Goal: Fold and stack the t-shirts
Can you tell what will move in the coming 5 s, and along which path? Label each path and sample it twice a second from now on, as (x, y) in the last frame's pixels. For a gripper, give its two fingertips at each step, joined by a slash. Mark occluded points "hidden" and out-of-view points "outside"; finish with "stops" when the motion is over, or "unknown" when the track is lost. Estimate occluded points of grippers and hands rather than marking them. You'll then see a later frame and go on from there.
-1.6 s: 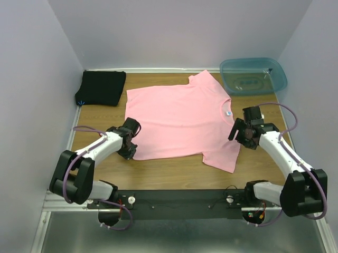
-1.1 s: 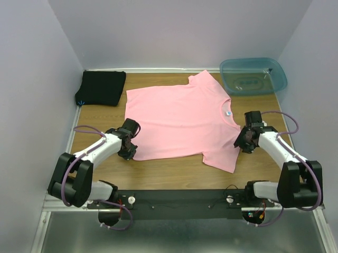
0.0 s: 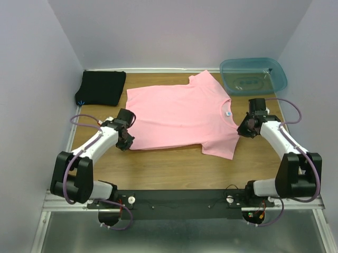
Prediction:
robot's left gripper: (128, 147)/(128, 147) (127, 136)/(127, 136) (127, 133)/(127, 133) (127, 131)/(127, 131) (122, 132)/(130, 125) (112, 125)/(126, 112) (103, 126)/(118, 114) (109, 136)/(125, 126) (110, 134)/(126, 125) stops
robot's right gripper: (240, 134)/(240, 134) (236, 125)/(236, 125) (235, 121)/(235, 121) (234, 124)/(234, 124) (231, 120)/(238, 124) (228, 109)/(243, 117) (222, 114)/(236, 122) (221, 134)/(235, 142) (222, 140)/(235, 147) (223, 141)/(233, 146) (223, 140)/(233, 146)

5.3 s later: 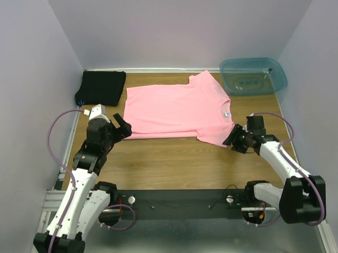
pink t-shirt: (182, 111) (182, 111) (182, 111) (182, 111) (182, 110) (181, 109) (181, 109) (181, 109) (181, 109) (181, 109) (180, 118)
robot's left gripper: (114, 132)/(130, 125) (122, 133)/(137, 127) (124, 133)/(140, 127) (127, 134)/(143, 129) (129, 134)/(144, 129) (132, 130)/(147, 125) (132, 130)/(147, 125) (131, 132)/(146, 126) (129, 128)/(143, 122) (125, 133)/(135, 126) (124, 135)/(132, 130)
robot's right gripper: (223, 143)/(232, 148) (223, 146)/(231, 151) (223, 145)/(230, 150) (223, 143)/(227, 146) (225, 137)/(225, 137) (222, 115)/(222, 115) (220, 109)/(220, 109) (218, 104)/(223, 107) (223, 105)/(231, 110) (226, 123)/(230, 126) (231, 131)/(234, 135)

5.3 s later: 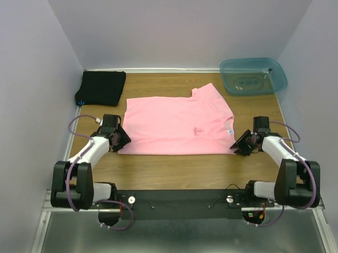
pink t-shirt: (180, 123) (180, 127) (180, 127) (182, 134) (182, 138) stops
robot's left gripper: (123, 147)/(130, 141) (120, 140)/(131, 130) (127, 122)/(138, 115) (127, 136)/(137, 127) (114, 111)/(126, 105) (115, 114)/(127, 111) (119, 118)/(129, 116) (122, 115)/(128, 114) stops
robot's right gripper: (231, 148)/(235, 152) (234, 140)/(240, 147) (225, 121)/(231, 127) (228, 128)/(234, 134) (232, 112)/(239, 117) (232, 111)/(239, 116) (232, 112)/(239, 116) (228, 112)/(235, 115) (221, 109)/(228, 111) (220, 109)/(227, 110) (222, 107)/(225, 108)

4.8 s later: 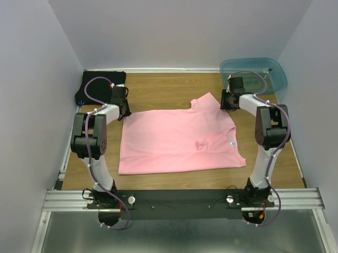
robot's left gripper: (124, 114)/(127, 114) (125, 113)/(126, 113) (124, 113)/(124, 113) (121, 110)/(121, 110) (119, 116)/(119, 116) (118, 119)/(118, 119) (119, 120)/(119, 120) (120, 118)/(120, 118) (121, 118)/(121, 118) (124, 125)/(124, 125) (125, 126)/(125, 126)
robot's right gripper: (221, 108)/(227, 108) (223, 107)/(223, 107) (223, 108)/(223, 108) (226, 101)/(226, 101) (228, 110)/(228, 110) (231, 112)/(231, 112) (235, 113)/(235, 113) (238, 117)/(238, 117) (239, 117)/(239, 117) (240, 127)/(240, 127) (239, 129)/(239, 129)

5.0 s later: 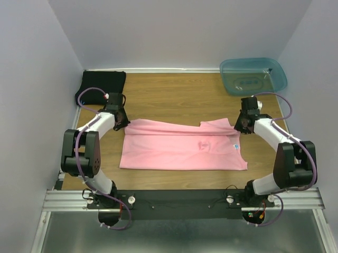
pink t-shirt: (183, 145) (184, 138) (187, 138) (187, 138) (185, 138) (181, 139) (180, 139) stops
robot's left gripper: (125, 126)/(125, 126) (127, 103)/(127, 103) (121, 105)/(131, 101) (133, 115)/(138, 113) (134, 132)/(137, 130) (120, 130)/(130, 124) (122, 107)/(130, 107) (122, 109)/(129, 110) (124, 110)/(131, 111) (126, 108)/(131, 108) (126, 108)/(132, 108)
robot's right gripper: (239, 129)/(239, 129) (239, 112)/(239, 112) (236, 109)/(246, 112) (236, 110)/(244, 113) (231, 116)/(238, 119) (228, 116)/(237, 118) (224, 110)/(235, 110) stops

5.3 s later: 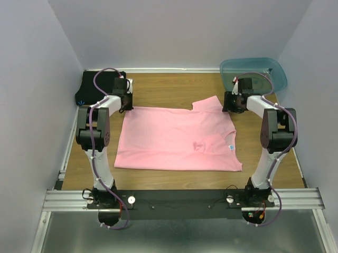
pink t-shirt: (179, 137) (179, 137) (179, 138) (178, 139) (178, 141) (177, 145) (177, 147) stops
robot's left gripper: (128, 109)/(130, 109) (129, 109)/(129, 109) (129, 109)/(129, 109) (126, 111)/(126, 111) (123, 112)/(123, 112) (122, 123)/(122, 123) (122, 123)/(122, 123) (122, 129)/(122, 129) (115, 125)/(127, 121) (121, 120)/(133, 116) (120, 124)/(134, 120)
robot's right gripper: (223, 110)/(233, 111) (223, 111)/(228, 112) (225, 112)/(225, 112) (229, 108)/(229, 108) (231, 113)/(231, 113) (233, 119)/(233, 119) (234, 128)/(234, 128) (233, 133)/(233, 133) (230, 128)/(239, 132) (220, 121)/(228, 123) (217, 119)/(223, 121)

